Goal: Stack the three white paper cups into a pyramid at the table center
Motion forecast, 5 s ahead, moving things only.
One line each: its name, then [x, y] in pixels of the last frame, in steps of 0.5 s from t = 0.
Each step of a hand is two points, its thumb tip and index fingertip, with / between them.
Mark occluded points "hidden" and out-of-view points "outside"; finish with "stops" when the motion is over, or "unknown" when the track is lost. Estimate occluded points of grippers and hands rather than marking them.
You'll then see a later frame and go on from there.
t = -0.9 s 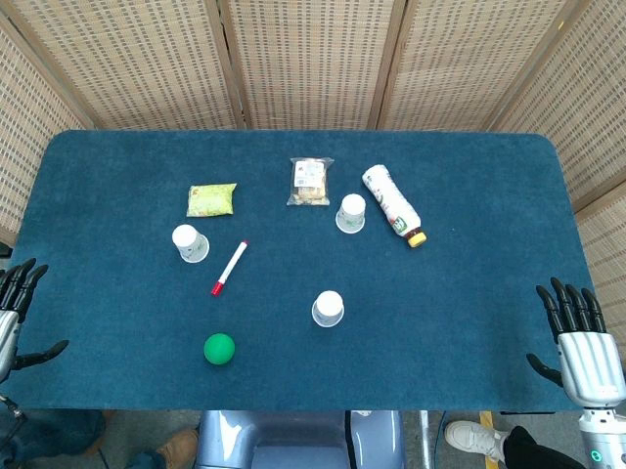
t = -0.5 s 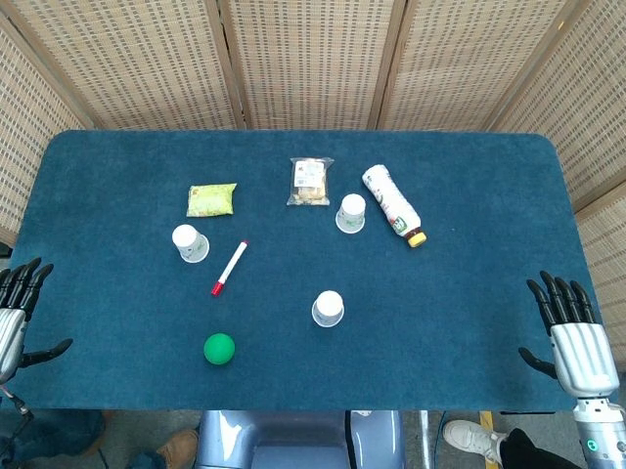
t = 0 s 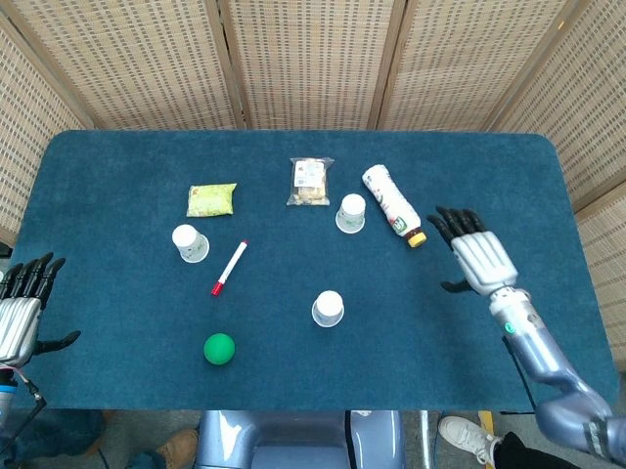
white paper cup: [351, 213] [351, 213] [350, 214] [349, 216] [321, 233] [285, 272] [274, 298] [279, 307] [286, 309] stops
left robot hand: [79, 332]/[65, 259] [78, 325]/[63, 252] [80, 323]/[66, 252] [81, 323]/[67, 252] [85, 327]/[72, 255] [86, 334]/[76, 260] [88, 339]/[78, 264] [89, 341]/[80, 266] [87, 339]/[78, 264] [89, 334]/[77, 259] [115, 289]/[114, 216]
right robot hand: [441, 283]/[428, 217] [386, 243]/[372, 187] [361, 232]/[350, 186] [351, 227]/[343, 192] [319, 244]/[310, 211] [286, 286]/[268, 253] [277, 312]/[255, 280] [283, 322]/[259, 290] [291, 315]/[258, 276] [373, 266]/[341, 218] [497, 301]/[491, 234]

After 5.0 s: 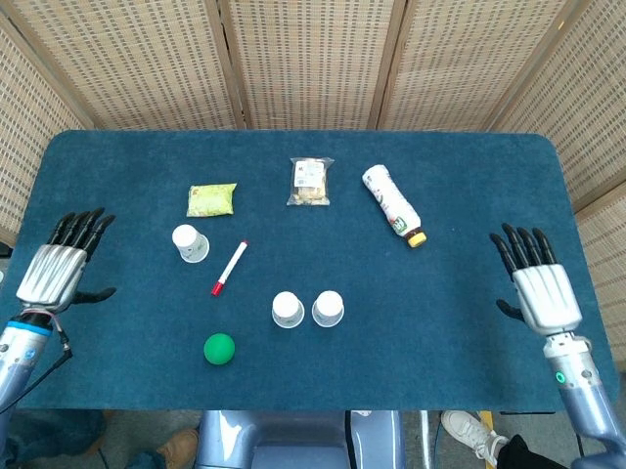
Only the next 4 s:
white paper cup: [191, 243] [191, 243] [191, 243] [191, 243] [195, 240] [247, 262] [294, 286] [304, 295] [309, 297]
left robot hand: [115, 289]/[114, 216] [146, 260]/[160, 194] [165, 257]/[179, 209] [179, 257]/[190, 219] [187, 252]/[196, 218] [234, 275]/[251, 242] [281, 298]/[303, 268] [293, 307]/[315, 278] [296, 309]/[325, 273]
right robot hand: [497, 301]/[491, 234] [505, 326]/[506, 259] [506, 331]/[507, 264] [506, 331]/[507, 264] [504, 331]/[507, 264] [509, 329]/[514, 262] [515, 327]/[523, 259] stops

